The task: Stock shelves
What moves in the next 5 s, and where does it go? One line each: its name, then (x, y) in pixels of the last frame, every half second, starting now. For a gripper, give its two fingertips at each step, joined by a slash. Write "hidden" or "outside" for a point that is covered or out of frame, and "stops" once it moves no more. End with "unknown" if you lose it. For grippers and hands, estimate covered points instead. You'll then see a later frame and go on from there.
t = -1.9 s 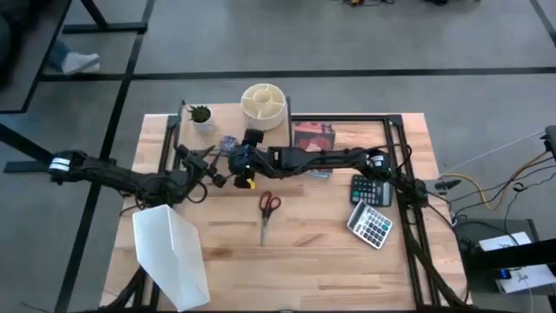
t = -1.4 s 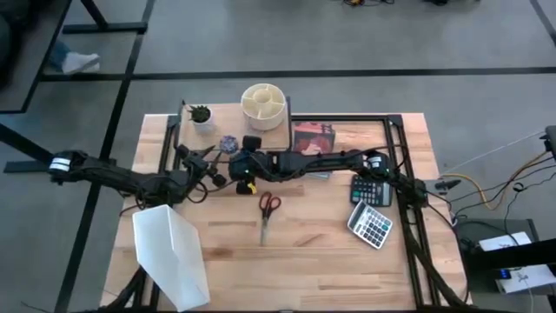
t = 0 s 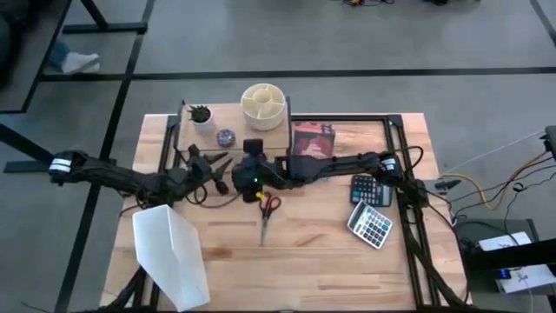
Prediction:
small purple succulent: (226, 138) (226, 138) (225, 138) (221, 134) (219, 130) (218, 126) stops
left gripper: (228, 152)/(233, 158) (238, 149)/(243, 154) (235, 148)/(242, 150) (226, 139)/(235, 141) (220, 132)/(231, 135) (214, 126)/(225, 129) (209, 124)/(219, 127) (204, 121)/(212, 125) stops
right gripper: (243, 165)/(250, 173) (245, 166)/(253, 174) (251, 168)/(258, 176) (265, 166)/(272, 173) (277, 150)/(283, 158) (285, 136)/(290, 144) (281, 127)/(286, 134) (277, 118)/(281, 124) (273, 113)/(278, 118) (271, 117)/(276, 121) (268, 119)/(274, 124)

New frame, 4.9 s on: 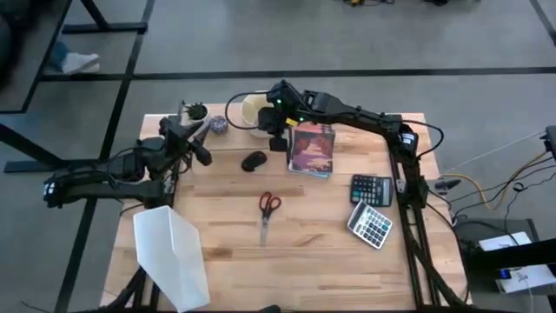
black computer mouse: (254, 161) (254, 161) (254, 161) (254, 161) (254, 161) (254, 161) (254, 162) (254, 169) (255, 176) (255, 181) (253, 183)
left gripper: (203, 121)/(210, 126) (208, 126)/(215, 132) (216, 138)/(220, 144) (223, 153)/(225, 160) (225, 164)/(227, 171) (226, 168)/(228, 174) (228, 170)/(229, 177) stops
right gripper: (268, 119)/(275, 123) (267, 119)/(273, 124) (268, 137)/(275, 145) (268, 166)/(276, 174) (263, 177)/(272, 183) (255, 171)/(267, 174) (248, 166)/(263, 169) (248, 172)/(264, 173) (248, 177)/(264, 177) (247, 182)/(264, 180) (246, 183)/(262, 183)

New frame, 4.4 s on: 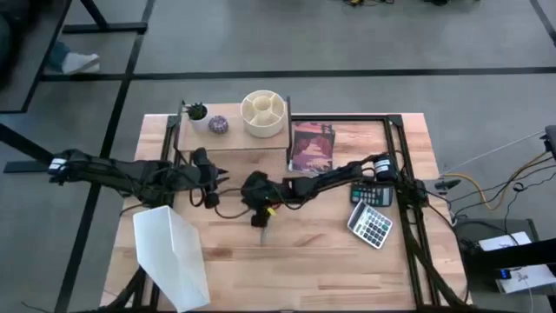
right gripper: (248, 182)/(264, 180) (246, 183)/(262, 182) (244, 184)/(260, 185) stops

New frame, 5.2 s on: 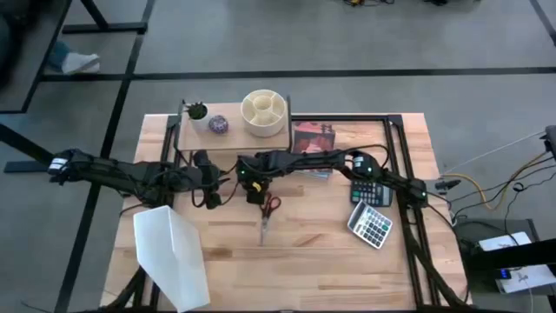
black computer mouse: hidden hidden hidden hidden hidden hidden hidden hidden (258, 179) (259, 176) (259, 166)
right gripper: (245, 177)/(257, 185) (247, 177)/(257, 187) (247, 178)/(257, 188) (246, 180)/(257, 189) (245, 180)/(257, 190) (244, 182)/(256, 191) (246, 181)/(258, 190) (248, 182)/(261, 189) (249, 180)/(265, 185) (250, 177)/(267, 180) (251, 168)/(268, 171)

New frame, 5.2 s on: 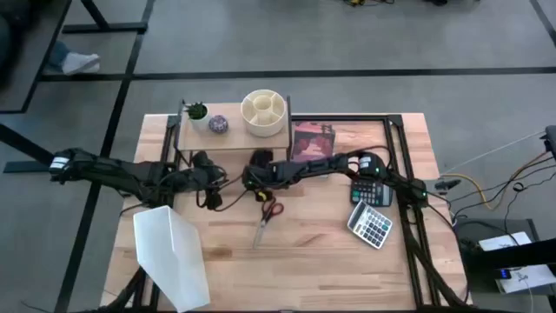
right gripper: (251, 163)/(268, 167) (252, 173)/(268, 177) (253, 182)/(268, 186) (256, 188)/(271, 190) (259, 195)/(273, 193) (260, 198)/(274, 196) (261, 200)/(272, 197) stops

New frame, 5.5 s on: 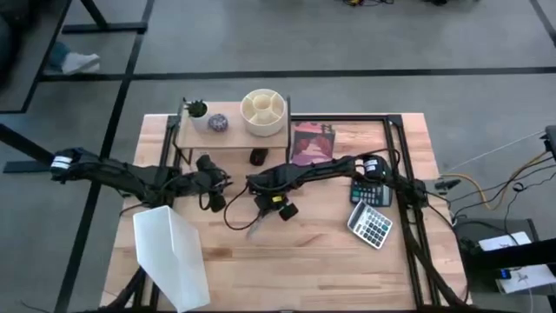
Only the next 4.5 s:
red-handled scissors: (263, 212) (257, 205) (251, 197) (247, 191) (246, 190) (247, 188) (242, 184) (234, 185) (227, 185) (222, 183)
left gripper: (231, 177)/(233, 183) (236, 180)/(237, 185) (242, 183)/(242, 188) (246, 186)/(245, 190) (249, 187)/(248, 190) (249, 187)/(249, 190) (242, 184)/(242, 186) (234, 186)/(234, 188) (228, 185)/(228, 188) (223, 182)/(223, 185)
right gripper: (265, 201)/(270, 199) (262, 197)/(266, 197) (258, 192)/(262, 195) (255, 189)/(259, 193) (256, 187)/(260, 195) (264, 181)/(269, 195) (282, 172)/(286, 187) (266, 180)/(271, 196) (243, 184)/(246, 198) (227, 181)/(227, 191)

